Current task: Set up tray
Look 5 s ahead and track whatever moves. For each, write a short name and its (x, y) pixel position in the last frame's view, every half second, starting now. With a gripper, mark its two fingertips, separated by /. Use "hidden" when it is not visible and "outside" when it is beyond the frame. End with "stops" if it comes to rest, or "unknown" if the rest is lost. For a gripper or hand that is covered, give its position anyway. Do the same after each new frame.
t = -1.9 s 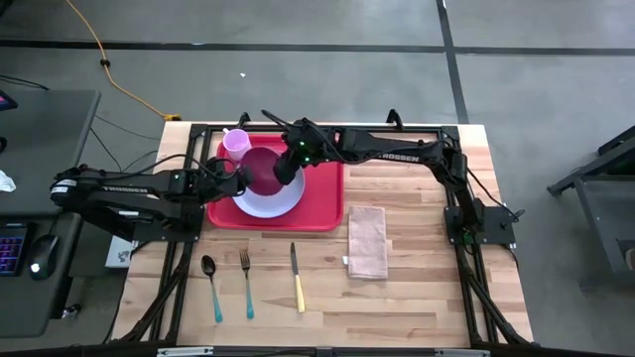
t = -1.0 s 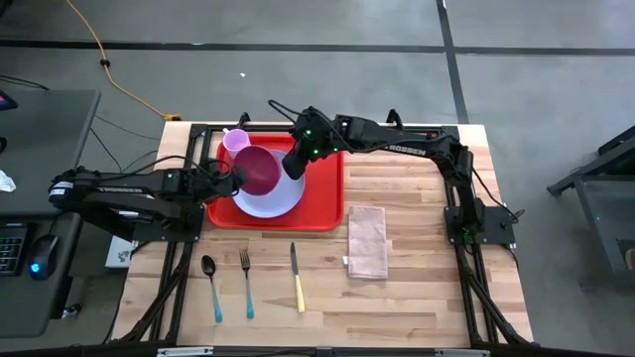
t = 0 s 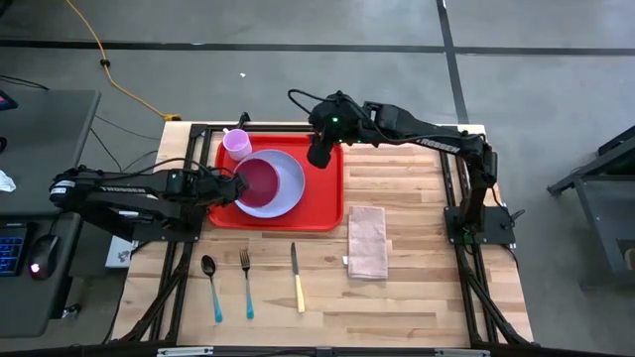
robot's right gripper: (308, 136)/(312, 127) (329, 125)/(333, 116) (335, 130)/(337, 124) (358, 137)/(360, 133) (362, 147)/(364, 143) stops

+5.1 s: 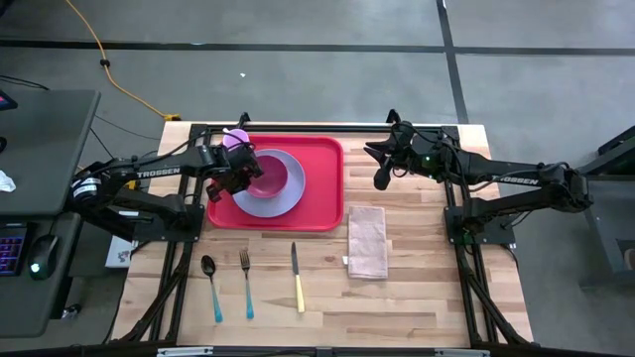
robot's left gripper: (246, 187)/(248, 186) (245, 188)/(248, 186) (245, 188)/(248, 186) (242, 189)/(251, 184) (242, 183)/(251, 176) (248, 174)/(255, 170) (253, 190)/(259, 190) (251, 207)/(257, 211) (243, 211)/(249, 217) (241, 219)/(244, 225) (238, 223)/(241, 228)
robot's right gripper: (363, 148)/(364, 146) (363, 148)/(364, 146) (363, 148)/(364, 146) (363, 148)/(364, 146) (363, 148)/(364, 146) (367, 158)/(367, 156) (363, 175)/(363, 174) (372, 198)/(372, 198) (377, 201)/(378, 201) (372, 216)/(373, 212) (364, 218)/(366, 209)

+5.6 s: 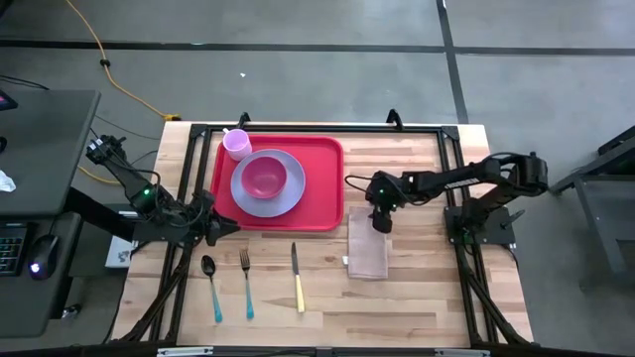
folded pink napkin: (367, 242) (367, 242) (366, 248) (365, 247) (362, 240) (349, 227) (342, 214) (335, 201) (331, 187) (327, 178) (323, 185)
robot's right gripper: (366, 218)/(368, 207) (367, 220)/(368, 213) (368, 221)/(368, 221) (360, 215)/(360, 215) (354, 209)/(354, 209) (340, 198)/(340, 198) (331, 182)/(331, 182) (318, 170)/(318, 170) (315, 161)/(315, 161) (323, 149)/(323, 149) (322, 158)/(322, 158)

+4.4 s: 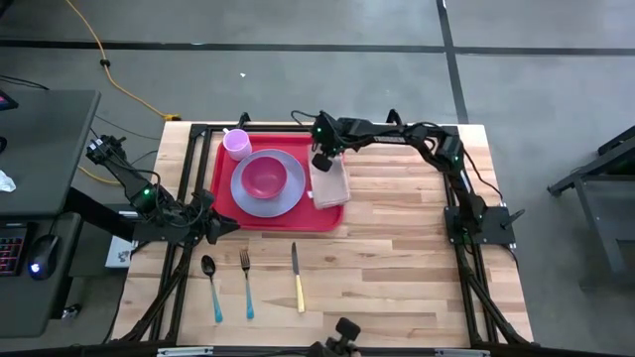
folded pink napkin: (327, 176) (323, 185) stops
robot's left gripper: (237, 222)/(240, 227) (237, 222)/(240, 227) (237, 223)/(240, 228) (236, 223)/(240, 228) (236, 218)/(239, 225) (235, 219)/(239, 226) (235, 221)/(238, 228) (234, 226)/(236, 233) (231, 232)/(234, 239) stops
robot's right gripper: (322, 148)/(322, 148) (322, 159)/(322, 159) (321, 159)/(321, 159) (323, 157)/(323, 157) (321, 157)/(321, 157) (319, 161)/(320, 161) (319, 161)/(325, 156) (319, 155)/(324, 149) (328, 151)/(332, 145) (323, 147)/(327, 140) (319, 156)/(321, 148)

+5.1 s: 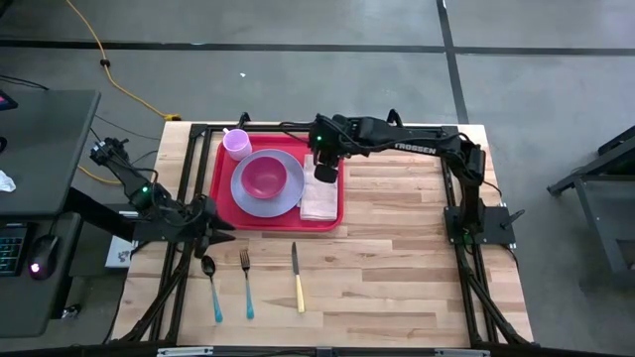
robot's left gripper: (235, 229)/(235, 239) (237, 234)/(233, 244) (234, 235)/(228, 245) (233, 235)/(227, 245) (233, 234)/(226, 244) (233, 234)/(226, 244) (233, 234)/(226, 244) (236, 241)/(228, 251) (238, 235)/(231, 245) (235, 246)/(227, 253) (231, 261)/(225, 265)
robot's right gripper: (320, 156)/(323, 149) (326, 151)/(329, 144) (355, 134)/(359, 126) (388, 146)/(393, 139) (397, 166)/(401, 160) (401, 172)/(405, 167) (397, 182)/(400, 176) (396, 187)/(398, 182) (390, 193)/(391, 188) stops

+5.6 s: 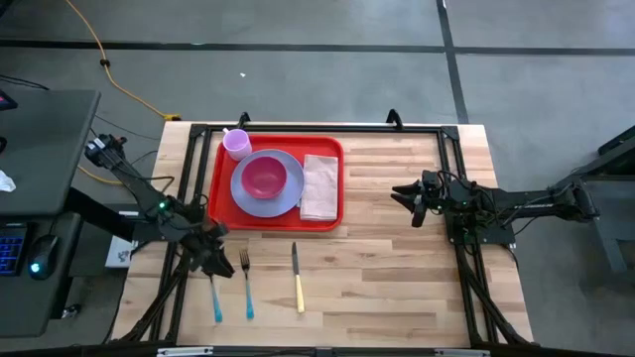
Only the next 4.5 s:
robot's left gripper: (233, 274)/(230, 278) (239, 275)/(242, 278) (244, 276)/(247, 277) (244, 265)/(250, 264) (234, 271)/(244, 270) (242, 280)/(253, 279) (243, 277)/(254, 276) (246, 275)/(256, 273) (244, 275)/(255, 274) (241, 278)/(252, 275)

